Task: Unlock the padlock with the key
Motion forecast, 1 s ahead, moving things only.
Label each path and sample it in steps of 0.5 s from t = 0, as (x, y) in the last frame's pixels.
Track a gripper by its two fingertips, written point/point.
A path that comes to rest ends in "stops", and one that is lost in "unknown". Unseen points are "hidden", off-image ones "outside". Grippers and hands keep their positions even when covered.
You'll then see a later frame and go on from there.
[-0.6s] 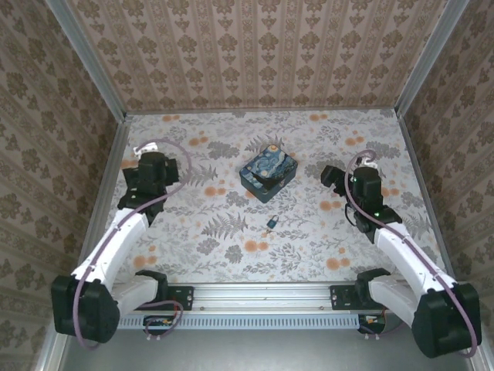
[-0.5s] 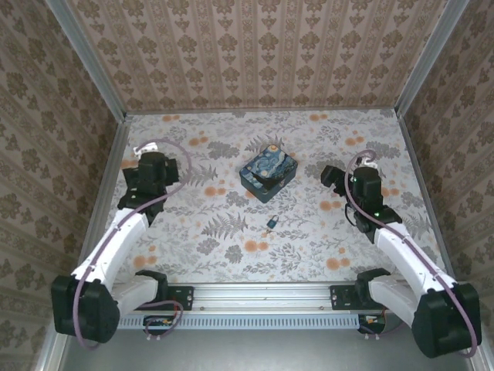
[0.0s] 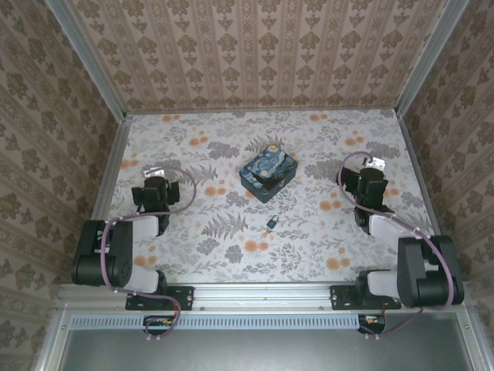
robot's left gripper: (141, 187)/(168, 184) (146, 179)/(173, 177) (147, 177)/(174, 175)
robot's right gripper: (347, 169)/(373, 177) (332, 175)/(357, 176) (329, 170)/(355, 170)

